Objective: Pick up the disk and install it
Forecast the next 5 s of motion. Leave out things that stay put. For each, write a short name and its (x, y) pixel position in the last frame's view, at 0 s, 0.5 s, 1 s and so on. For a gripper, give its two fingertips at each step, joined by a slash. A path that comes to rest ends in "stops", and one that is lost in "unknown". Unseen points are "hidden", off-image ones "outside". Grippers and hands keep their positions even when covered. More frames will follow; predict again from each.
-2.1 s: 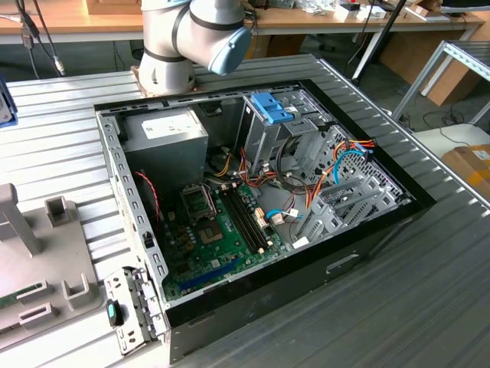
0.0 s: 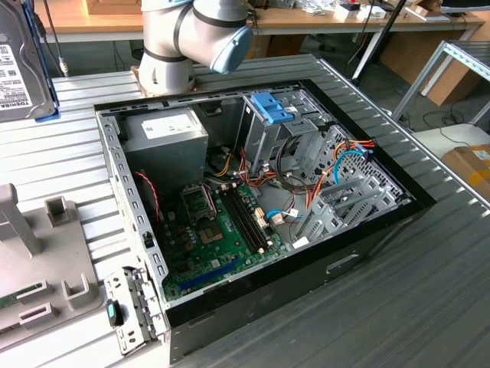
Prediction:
hard disk in blue caddy: (0, 58) (8, 57) (15, 56) (24, 56) (35, 55) (45, 54) (54, 53) (67, 52) (81, 52) (92, 51) (102, 50)
gripper: outside outside outside outside outside (7, 5)/(11, 20) (12, 5)/(16, 20) (20, 5)/(24, 20) (40, 5)/(46, 19) (57, 4)/(63, 18) (67, 4)/(73, 17)

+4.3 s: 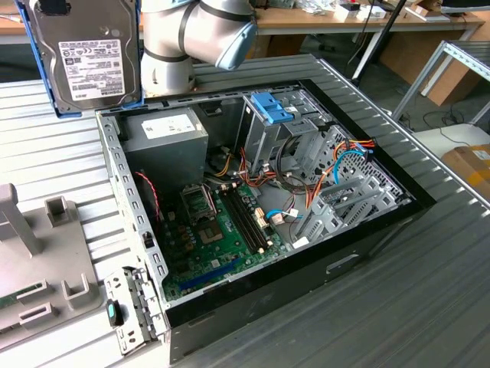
hard disk in blue caddy: (89, 51) (98, 51) (107, 50) (114, 50) (118, 49) (123, 49) (127, 48) (134, 48) (139, 47) (143, 47) (147, 46)
gripper: (50, 4)/(56, 18) (63, 4)/(69, 18) (76, 4)/(82, 17) (86, 3)/(92, 16) (86, 3)/(93, 16) (87, 3)/(94, 16) (96, 3)/(103, 16) (105, 3)/(112, 16) (113, 3)/(121, 15) (116, 3)/(123, 15) (120, 2)/(127, 15)

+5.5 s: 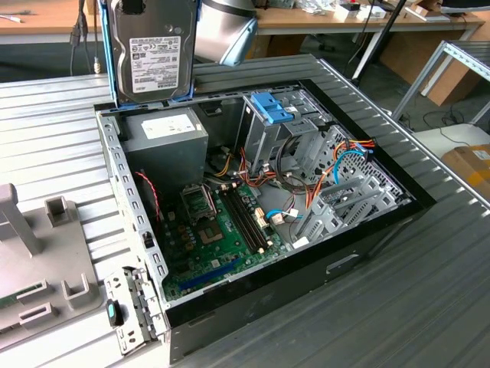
hard disk in blue caddy: (152, 46) (166, 45) (171, 46) (173, 46) (174, 48) (175, 48) (175, 49) (177, 52) (179, 54) stops
gripper: (126, 2)/(133, 15) (143, 2)/(151, 14) (148, 2)/(157, 14) (149, 3)/(157, 15) (150, 5)/(159, 17) (151, 5)/(159, 17) (151, 5)/(160, 18) (153, 8)/(162, 21) (156, 11)/(164, 24) stops

